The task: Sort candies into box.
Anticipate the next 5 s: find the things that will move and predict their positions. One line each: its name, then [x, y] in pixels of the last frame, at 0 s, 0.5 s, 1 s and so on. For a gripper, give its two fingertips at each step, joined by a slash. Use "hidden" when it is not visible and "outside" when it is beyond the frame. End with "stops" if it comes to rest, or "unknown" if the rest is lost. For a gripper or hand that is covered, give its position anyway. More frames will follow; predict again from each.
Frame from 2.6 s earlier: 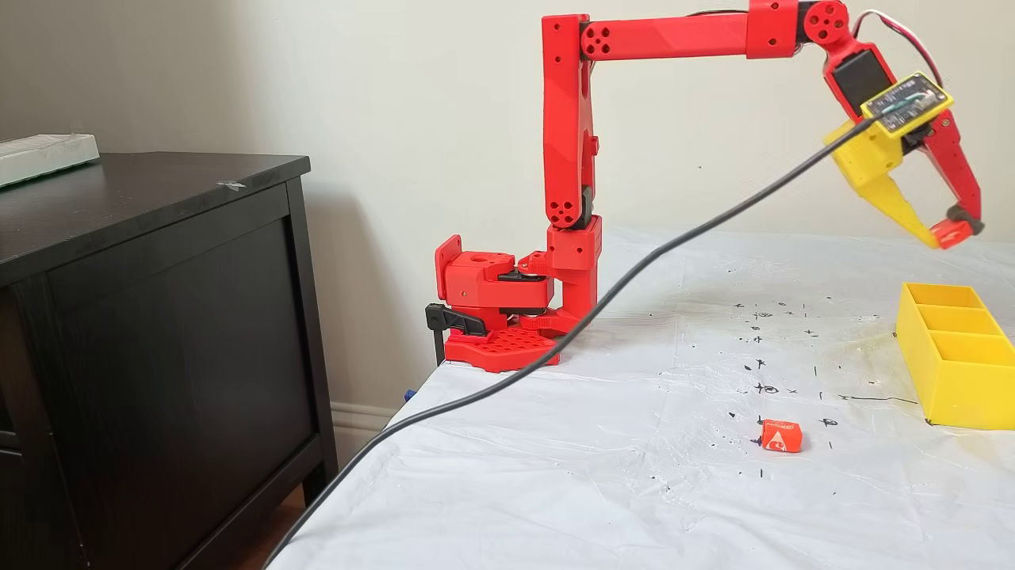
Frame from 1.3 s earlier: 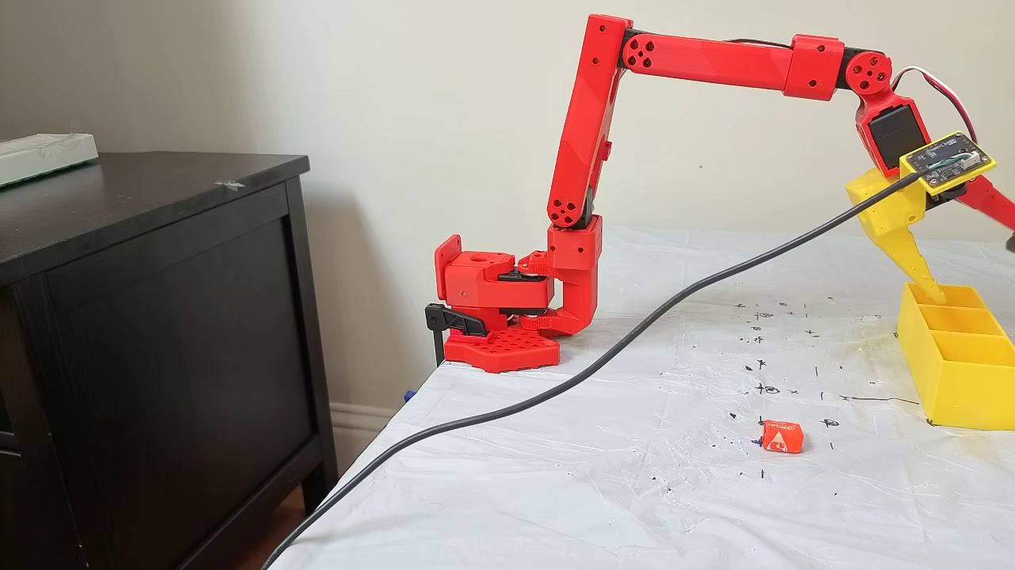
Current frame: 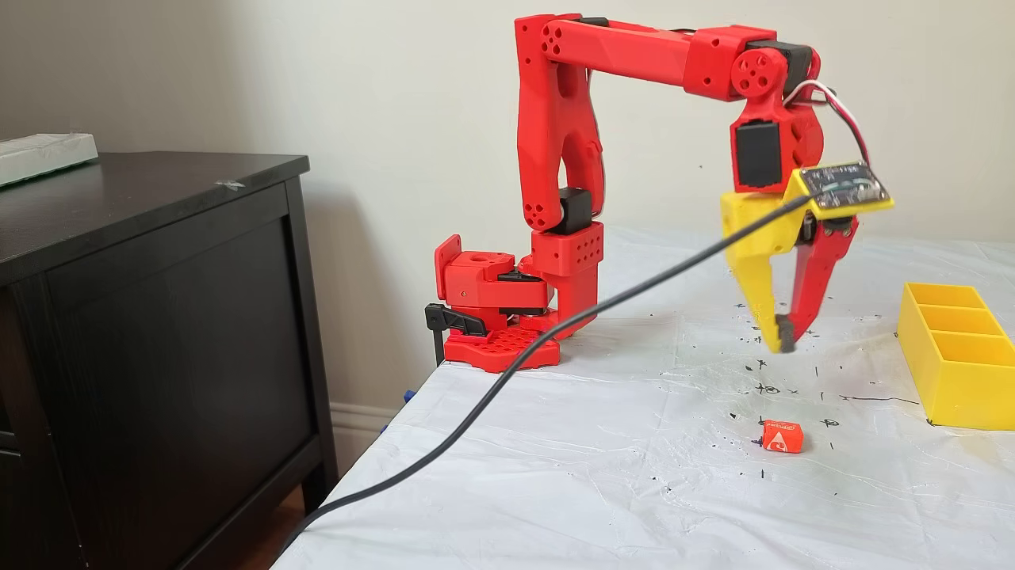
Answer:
red wrapped candy: [782, 437] [782, 437] [782, 437] [782, 437] [782, 437] [782, 437] [801, 395] [819, 352] [882, 291] [964, 281] [979, 306]
yellow and red gripper: [777, 352]/[788, 352] [739, 389]/[812, 393] [737, 407]/[839, 409] [734, 429]/[837, 435] [744, 442]/[842, 450] [752, 446]/[844, 453] [776, 407]/[847, 410] [799, 367]/[850, 367] [869, 308]/[908, 302] [954, 298]/[992, 287] [967, 325]/[1007, 312]

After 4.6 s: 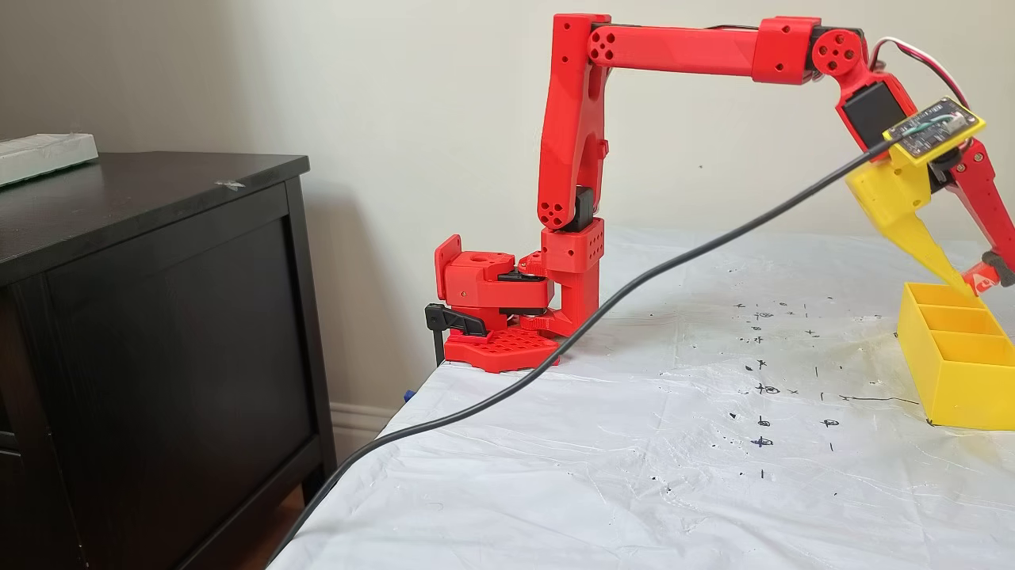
red wrapped candy: [980, 279] [979, 315] [980, 348] hidden hidden hidden hidden hidden hidden hidden hidden
yellow and red gripper: [971, 296]/[1009, 283] [969, 324]/[1009, 303] [974, 323]/[1013, 265] [964, 320]/[1002, 248] [922, 300]/[936, 284] [787, 317]/[795, 314] [695, 337]/[703, 334] stops

